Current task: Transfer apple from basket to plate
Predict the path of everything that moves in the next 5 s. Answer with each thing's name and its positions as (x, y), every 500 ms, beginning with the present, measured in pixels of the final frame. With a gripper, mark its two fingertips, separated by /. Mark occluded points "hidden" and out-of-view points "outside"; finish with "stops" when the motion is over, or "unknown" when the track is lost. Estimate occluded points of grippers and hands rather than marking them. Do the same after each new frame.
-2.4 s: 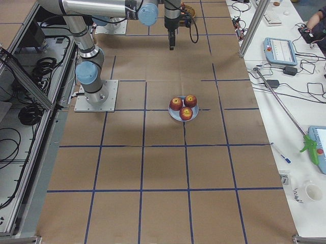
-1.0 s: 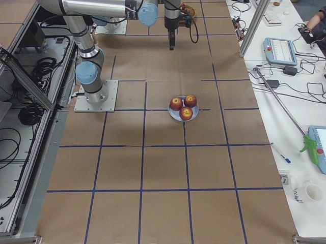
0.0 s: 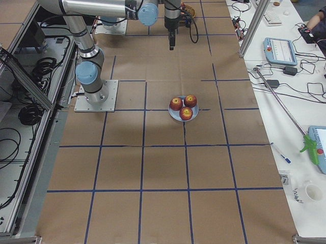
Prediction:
red-yellow apple: hidden hidden hidden hidden hidden hidden (185, 28) (183, 46) (183, 52) stops
right gripper: outside outside (184, 14)/(184, 10) (184, 16)/(184, 13) (184, 12)/(184, 9) (185, 15)/(185, 12) (187, 32)/(186, 28) (185, 49)/(184, 45) (185, 54)/(184, 50) (185, 53)/(184, 48) (184, 27)/(184, 23)

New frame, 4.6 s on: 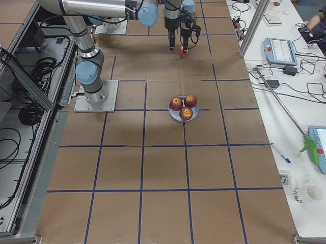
red-yellow apple: (183, 52) (183, 52) (183, 52) (183, 52) (183, 52) (183, 52) (185, 49) (187, 47) (188, 44) (187, 62) (186, 81)
left gripper: (172, 50)/(172, 46) (172, 50)/(172, 46) (173, 47)/(173, 43) (176, 44)/(176, 40) (178, 45)/(178, 41) (181, 52)/(181, 47) (183, 52)/(183, 47) (185, 51)/(185, 46) (188, 49)/(187, 45) (188, 68)/(187, 63) (188, 87)/(187, 82)
right gripper: (185, 53)/(184, 48) (184, 23)/(184, 18) outside outside outside outside outside outside outside outside outside

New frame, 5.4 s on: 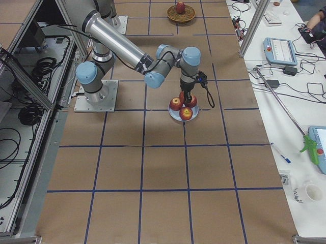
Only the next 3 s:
left gripper: (188, 103)/(187, 97) (188, 105)/(187, 99) (187, 102)/(186, 95) (183, 86)/(182, 81) (179, 71)/(178, 66) (174, 57)/(174, 53) (171, 49)/(171, 45)

